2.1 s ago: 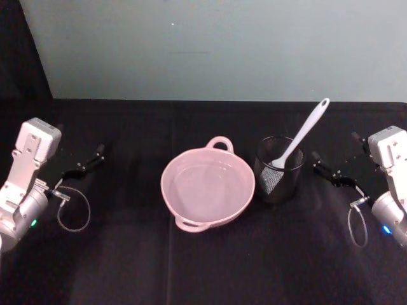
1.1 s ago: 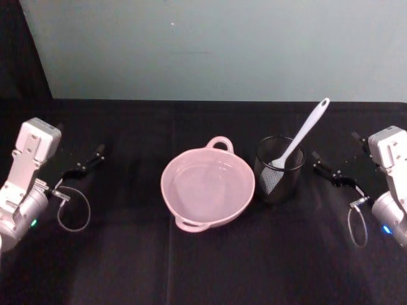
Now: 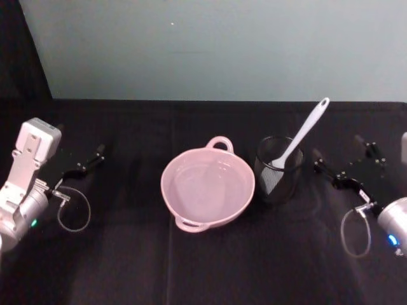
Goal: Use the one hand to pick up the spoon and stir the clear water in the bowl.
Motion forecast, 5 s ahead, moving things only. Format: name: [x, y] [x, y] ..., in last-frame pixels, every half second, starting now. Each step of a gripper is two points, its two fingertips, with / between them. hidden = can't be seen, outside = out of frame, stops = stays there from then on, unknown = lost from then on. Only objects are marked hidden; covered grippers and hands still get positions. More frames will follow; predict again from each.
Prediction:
white spatula spoon: [293, 147] [293, 147] [293, 147] [294, 145] [296, 134] [299, 123] [295, 104] [290, 93] [290, 93] [288, 93] [266, 97]
robot's right gripper: [314, 154]/[353, 140] [309, 117]/[338, 119] [303, 98]/[324, 108] [305, 102]/[318, 108] [312, 101]/[316, 103] [312, 83]/[316, 83] [292, 49]/[297, 47] [287, 39]/[292, 36] [287, 39]/[292, 37] [288, 40]/[292, 37] [261, 44]/[265, 42]

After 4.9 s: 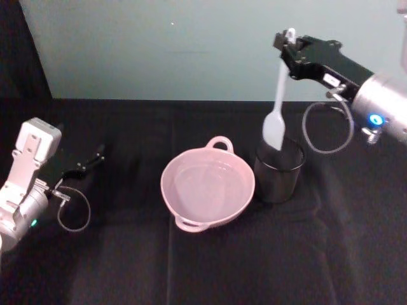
white spatula spoon: [279, 94] [211, 107] [188, 136] [184, 146] [190, 143] [215, 140] [199, 154] [202, 152] [209, 146] [210, 142] [189, 146]
robot's right gripper: [275, 41]/[280, 39] [196, 60]/[200, 57] [173, 93]/[176, 90] [163, 112]/[166, 109] [174, 95]/[178, 92] [201, 100]/[204, 97] [187, 114]/[190, 111] [164, 106]/[167, 103] [189, 88]/[193, 85] [200, 103]/[204, 100] [172, 114]/[176, 111]

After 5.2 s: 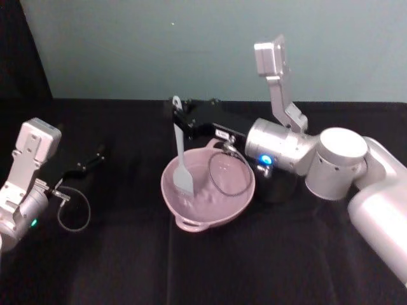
white spatula spoon: [181, 148] [193, 132] [215, 139] [198, 152] [183, 144] [204, 135] [219, 141] [206, 152] [189, 149] [197, 138] [209, 143]
robot's right gripper: [165, 107]/[168, 104] [182, 89]/[185, 87] [203, 97]/[206, 95] [184, 111]/[188, 109] [166, 105]/[169, 102] [191, 87]/[194, 85] [213, 99]/[217, 97] [195, 115]/[198, 112] [169, 110]/[172, 107] [185, 93]/[188, 90] [204, 102]/[207, 99]

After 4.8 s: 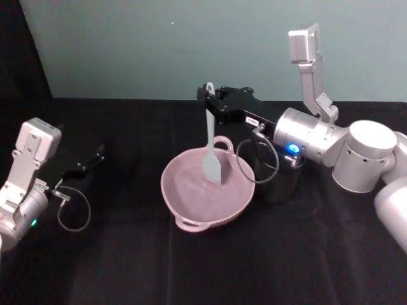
white spatula spoon: [211, 136] [205, 153] [183, 154] [195, 138] [218, 140] [198, 148] [179, 156] [188, 155] [197, 154] [207, 153] [206, 133]
robot's right gripper: [199, 94]/[202, 91] [195, 113]/[198, 110] [167, 114]/[170, 111] [181, 97]/[184, 95] [205, 99]/[209, 96] [191, 115]/[195, 112] [162, 115]/[165, 112] [173, 99]/[176, 96] [199, 100]/[203, 98] [193, 112]/[196, 110] [192, 91]/[196, 88]

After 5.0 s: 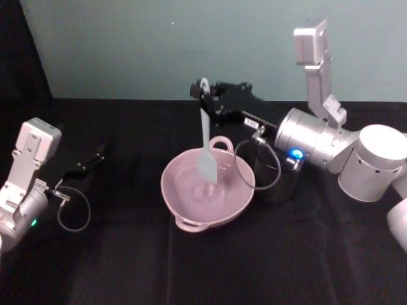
white spatula spoon: [206, 133] [208, 118] [209, 102] [264, 98] [286, 111] [289, 131] [288, 142] [288, 145] [291, 147] stops
robot's right gripper: [192, 91]/[196, 88] [193, 66]/[197, 63] [198, 55]/[202, 51] [263, 44]/[267, 41] [293, 60]/[297, 59] [305, 84]/[308, 84] [305, 95]/[307, 95] [304, 100]/[307, 100] [305, 103]/[313, 104] [303, 115]/[320, 119] [316, 136]/[344, 135]

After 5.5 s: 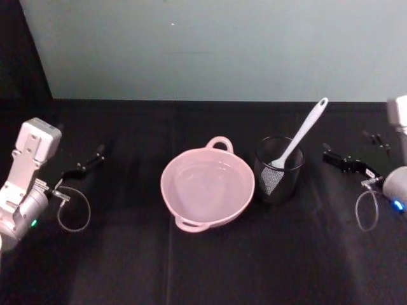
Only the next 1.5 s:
robot's right gripper: [324, 149]/[361, 136] [318, 140]/[354, 123] [318, 136]/[355, 120] [318, 136]/[356, 120]

